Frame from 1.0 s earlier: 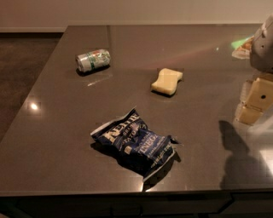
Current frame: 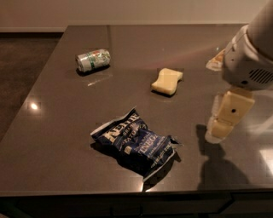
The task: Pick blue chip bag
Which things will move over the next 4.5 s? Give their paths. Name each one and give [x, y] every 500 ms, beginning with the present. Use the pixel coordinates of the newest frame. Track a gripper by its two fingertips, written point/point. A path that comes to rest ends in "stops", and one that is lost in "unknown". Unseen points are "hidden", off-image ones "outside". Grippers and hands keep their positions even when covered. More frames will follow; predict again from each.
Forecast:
blue chip bag: [135, 144] [135, 144] [135, 144] [135, 144] [135, 144] [135, 142] [134, 138] [137, 125] [146, 107] [148, 99]
robot gripper: [210, 141]/[207, 66] [185, 156]/[185, 80] [160, 170]/[162, 92] [152, 178]/[157, 100] [145, 186]/[152, 108] [145, 175]/[151, 119] [147, 154]/[149, 133] [151, 136]/[153, 119] [163, 116]/[161, 100] [166, 108]/[165, 90]

